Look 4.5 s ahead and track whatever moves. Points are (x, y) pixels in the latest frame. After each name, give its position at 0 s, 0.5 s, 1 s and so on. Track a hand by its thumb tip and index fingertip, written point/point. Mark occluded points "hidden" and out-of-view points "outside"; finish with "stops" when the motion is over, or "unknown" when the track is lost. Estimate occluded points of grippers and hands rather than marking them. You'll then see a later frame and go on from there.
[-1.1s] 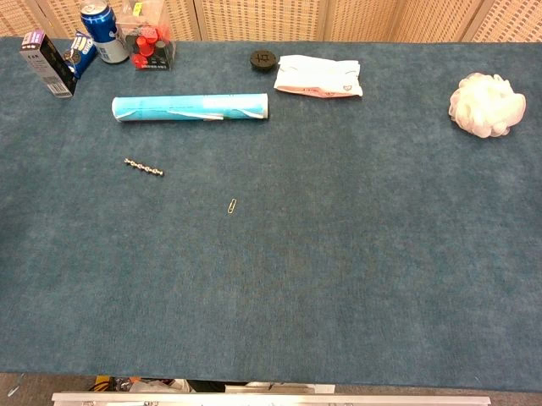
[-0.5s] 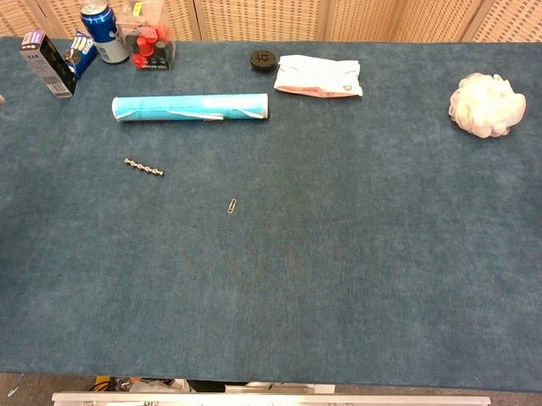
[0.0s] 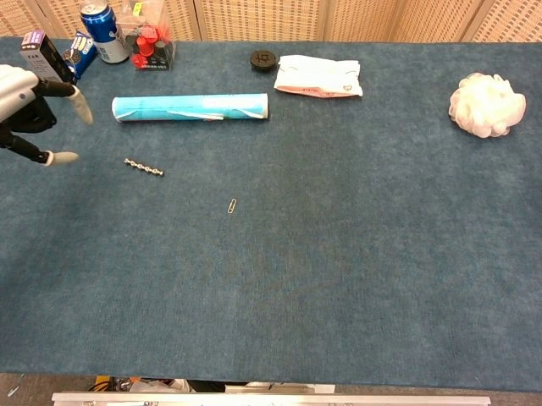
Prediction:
silver beaded metal rod: (144, 167) (144, 167) (144, 167) (144, 167) (144, 167) (144, 167) (143, 168) (151, 170) (171, 172) (209, 182)
five-fingered robot hand: (77, 156)/(90, 122) (131, 163)/(141, 141) (159, 167)/(163, 154) (161, 174)/(166, 162) (159, 176)/(163, 165) (158, 176)/(159, 165) (158, 176)/(158, 167) (165, 174)/(164, 166) (181, 169)/(180, 162) (219, 179)/(217, 172)

